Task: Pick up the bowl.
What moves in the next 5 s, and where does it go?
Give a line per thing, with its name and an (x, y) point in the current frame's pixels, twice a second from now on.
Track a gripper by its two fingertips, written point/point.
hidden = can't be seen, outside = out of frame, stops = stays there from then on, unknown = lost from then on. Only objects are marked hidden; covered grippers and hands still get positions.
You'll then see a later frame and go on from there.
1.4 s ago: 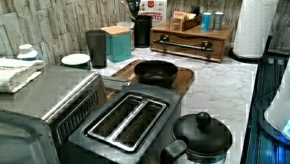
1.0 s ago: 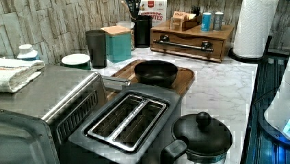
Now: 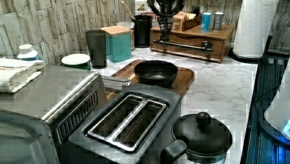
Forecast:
black bowl: (156, 74) (156, 74) (156, 74) (156, 74) (156, 74) (156, 74) (156, 74) (160, 75) (163, 73) (162, 61) (141, 39)
black robot gripper: (164, 41)/(168, 35) (157, 30)/(177, 30) (159, 34)/(182, 36) (165, 48)/(189, 49) (169, 59)/(192, 59) (171, 67)/(194, 68) (172, 76)/(193, 78) (178, 77)/(184, 78) (182, 73)/(185, 74) (181, 60)/(184, 61) (161, 35)/(164, 36)

